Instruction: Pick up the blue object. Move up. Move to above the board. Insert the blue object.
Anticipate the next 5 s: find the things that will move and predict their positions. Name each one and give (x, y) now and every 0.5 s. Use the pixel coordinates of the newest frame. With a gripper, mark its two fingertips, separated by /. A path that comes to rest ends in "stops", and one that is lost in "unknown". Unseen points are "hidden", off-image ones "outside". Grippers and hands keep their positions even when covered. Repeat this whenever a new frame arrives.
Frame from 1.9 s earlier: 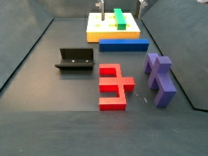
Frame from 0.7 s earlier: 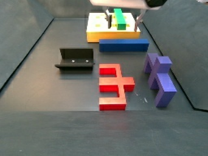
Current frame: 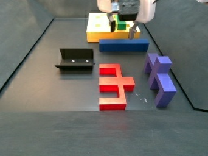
gripper: (113, 31)/(130, 37) (116, 32)/(127, 40) (120, 33)/(125, 43) (125, 37)/(128, 47) (121, 42)/(124, 52) (121, 42)/(124, 52) (123, 40)/(126, 50) (122, 40)/(125, 50) (124, 43)/(125, 47) (124, 42)/(126, 47) (125, 43)/(127, 47)

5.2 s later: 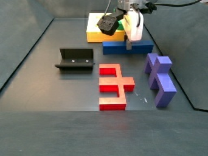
blue bar: (128, 48) (129, 33) hidden hidden hidden hidden hidden hidden hidden hidden (106, 7)
gripper: (126, 43)/(127, 47) (127, 29)/(129, 33) outside outside outside outside outside outside outside outside (102, 3)/(110, 3)

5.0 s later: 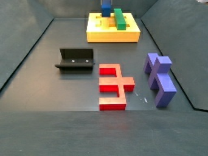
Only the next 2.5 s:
blue bar: (106, 7) (104, 14) (103, 17) stops
gripper: (102, 3)/(110, 3) (100, 12)/(107, 11) (99, 15)/(107, 15) (101, 15)/(109, 15) (100, 16)/(107, 16) (100, 17)/(107, 17)

